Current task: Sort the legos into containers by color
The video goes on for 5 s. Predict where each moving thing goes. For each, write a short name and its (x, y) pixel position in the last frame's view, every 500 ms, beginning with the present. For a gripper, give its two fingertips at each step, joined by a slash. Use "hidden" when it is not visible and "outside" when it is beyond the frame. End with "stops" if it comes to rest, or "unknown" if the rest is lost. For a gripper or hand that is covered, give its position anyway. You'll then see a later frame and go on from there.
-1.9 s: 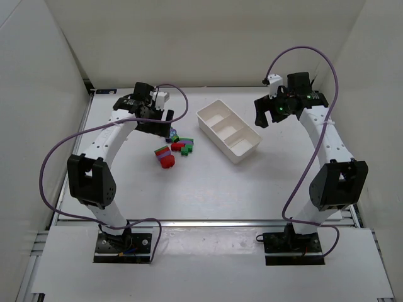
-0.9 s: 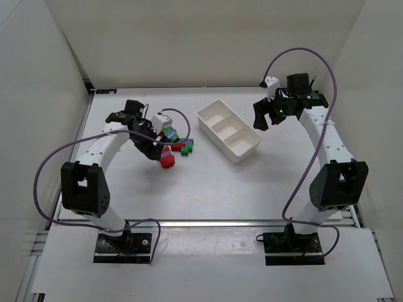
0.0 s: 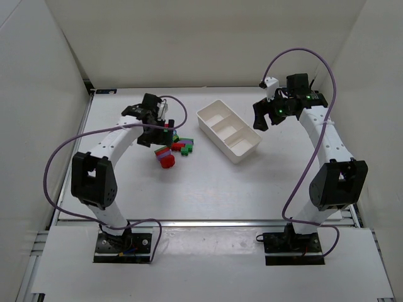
round red lego brick: (167, 162) (167, 162) (167, 162) (167, 162) (167, 161) (167, 161) (156, 129) (161, 119) (162, 115) (164, 112) (168, 114)
curved purple lego brick: (164, 155) (164, 155) (164, 155) (164, 155) (164, 155) (163, 154) (149, 124) (154, 115) (156, 111) (158, 108) (162, 108)
long red lego brick: (162, 152) (162, 152) (162, 152) (162, 152) (162, 151) (161, 151) (146, 122) (150, 113) (152, 109) (154, 106) (158, 107)
flat green lego plate: (161, 149) (161, 149) (161, 149) (161, 149) (161, 149) (160, 149) (144, 120) (148, 112) (149, 108) (152, 105) (155, 105)
robot's left gripper: (150, 146)/(170, 147) (152, 151)/(171, 146) (151, 152)/(168, 146) (152, 156)/(169, 149) (154, 156)/(168, 151) (154, 155)/(168, 150) (141, 126)/(151, 115) (149, 120)/(157, 107) (150, 116)/(158, 103) (152, 110)/(160, 98) (159, 113)/(168, 101)
robot's right gripper: (254, 127)/(269, 117) (256, 133)/(270, 123) (256, 135)/(270, 125) (255, 135)/(269, 125) (255, 134)/(268, 125) (249, 134)/(261, 125) (212, 125)/(221, 116) (179, 113)/(187, 108) (169, 110)/(177, 110) (163, 115)/(172, 115) (165, 112)/(170, 112)

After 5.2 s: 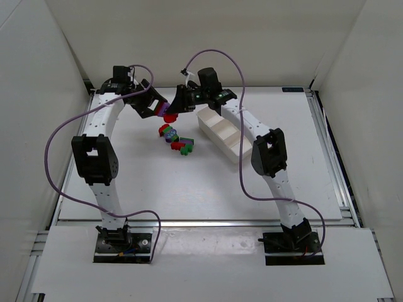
round red lego brick: (171, 116) (176, 123) (224, 118) (233, 114) (220, 114) (215, 119) stops
curved purple lego brick: (164, 109) (158, 101) (153, 105) (150, 106) (149, 106) (151, 105) (158, 106) (162, 107) (163, 107) stops
long red lego brick: (159, 108) (153, 99) (149, 102) (147, 103) (146, 103) (148, 103) (153, 105) (157, 105) (159, 105) stops
flat green lego plate: (157, 106) (151, 98) (147, 100) (145, 100) (144, 100) (146, 101) (151, 103) (155, 104) (156, 104) stops
robot's left gripper: (158, 113)/(167, 101) (149, 103)/(158, 91) (138, 107)/(151, 98) (140, 105)/(153, 97) (139, 106)/(152, 98) (144, 105)/(156, 95) (151, 109)/(159, 97) (156, 110)/(164, 98) (157, 110)/(165, 97) stops
robot's right gripper: (166, 113)/(170, 113) (171, 119)/(174, 119) (220, 110)/(224, 107) (221, 108)/(226, 106) (217, 110)/(225, 107) (206, 109)/(216, 105) (173, 98)/(183, 95) (163, 100)/(173, 100) (162, 104)/(173, 103) (164, 107)/(170, 107) (163, 109)/(170, 108)

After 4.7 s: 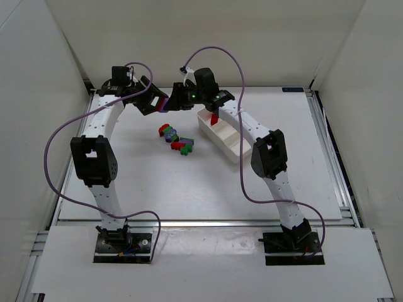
curved purple lego brick: (165, 106) (165, 106) (167, 107) (168, 109) (170, 111) (195, 98) (196, 102) (191, 110) stops
long red lego brick: (161, 104) (162, 104) (162, 106) (164, 108) (166, 110) (190, 96) (191, 100) (185, 108) stops
flat green lego plate: (158, 103) (159, 103) (160, 104) (161, 107) (163, 109) (187, 94) (187, 99) (181, 107) stops
robot's left gripper: (159, 109)/(167, 96) (160, 109)/(168, 97) (162, 110)/(169, 98) (162, 113)/(170, 101) (163, 114)/(172, 99) (148, 107)/(151, 96) (168, 107)/(168, 102) (180, 109)/(180, 106) (182, 109)/(181, 108) (179, 107)/(178, 105) (188, 109)/(187, 108)
robot's right gripper: (164, 108)/(170, 108) (163, 109)/(171, 108) (165, 109)/(169, 109) (166, 112)/(170, 111) (169, 114)/(172, 114) (194, 98)/(196, 98) (192, 108)/(192, 109) (191, 111)/(190, 112) (191, 111)/(190, 112) stops

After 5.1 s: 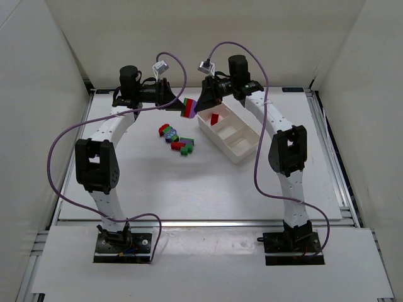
curved purple lego brick: (193, 109) (193, 110) (214, 111) (233, 128) (243, 142) (241, 151) stops
long red lego brick: (188, 108) (188, 109) (179, 101) (182, 101) (182, 101) (186, 103) (194, 108) (198, 110) (202, 114) (207, 118) (218, 113)
flat green lego plate: (184, 107) (184, 108) (174, 101) (177, 101) (177, 101) (182, 103) (190, 107) (194, 109) (185, 103) (174, 96) (178, 98)
robot's left gripper: (188, 109)/(187, 108) (186, 109)/(186, 108) (177, 103)/(177, 102) (179, 102)/(180, 101) (179, 103)/(180, 102) (183, 104)/(184, 103) (193, 109)/(193, 108) (197, 111)/(196, 110) (198, 111)/(198, 111) (175, 96)/(176, 95) (179, 99)/(181, 98)
robot's right gripper: (194, 110)/(193, 111) (194, 111)/(193, 112) (216, 108)/(215, 109) (235, 138)/(238, 136) (241, 144)/(249, 140) (230, 131)/(238, 126) (206, 111)/(206, 108) (201, 106)/(200, 104) (198, 107)/(198, 106) (210, 113)/(209, 113) (219, 108)/(222, 106)

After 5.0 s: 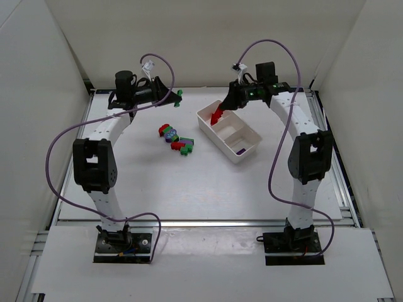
flat green lego plate: (178, 98) (174, 99) (186, 98) (214, 112) (223, 124) (227, 135) stops
robot's left gripper: (179, 99)/(181, 98) (174, 100)/(178, 99) (188, 99)/(191, 98) (217, 114)/(221, 115) (226, 121)/(229, 121) (222, 121)/(232, 123) (221, 114)/(232, 117) (216, 108)/(227, 110) (167, 74)/(180, 78) (147, 126)/(155, 129) (151, 132)/(160, 139)
robot's right gripper: (219, 108)/(222, 106) (214, 110)/(218, 108) (211, 105)/(222, 100) (270, 72)/(289, 66) (275, 93)/(293, 89) (275, 93)/(293, 89) (273, 94)/(291, 91) (270, 96)/(286, 93) (237, 103)/(250, 95) (208, 115)/(215, 103) (208, 118)/(216, 105)

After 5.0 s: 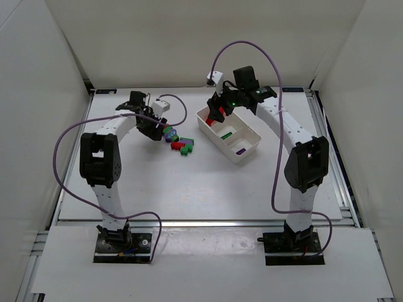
robot's left gripper: (151, 132)/(160, 139) (151, 127)/(161, 134) (153, 126)/(162, 134) (158, 129)/(164, 134) (162, 130)/(162, 130) (149, 127)/(160, 131) (166, 135)/(176, 135) (173, 144)/(183, 142) (174, 140)/(183, 137) (169, 139)/(179, 137) (167, 137)/(177, 134)
robot's right gripper: (208, 118)/(216, 105) (210, 119)/(217, 106) (212, 118)/(220, 105) (212, 119)/(220, 106) (214, 121)/(222, 109) (215, 122)/(222, 110) (216, 123)/(224, 111) (225, 123)/(233, 111) (229, 122)/(238, 111) stops

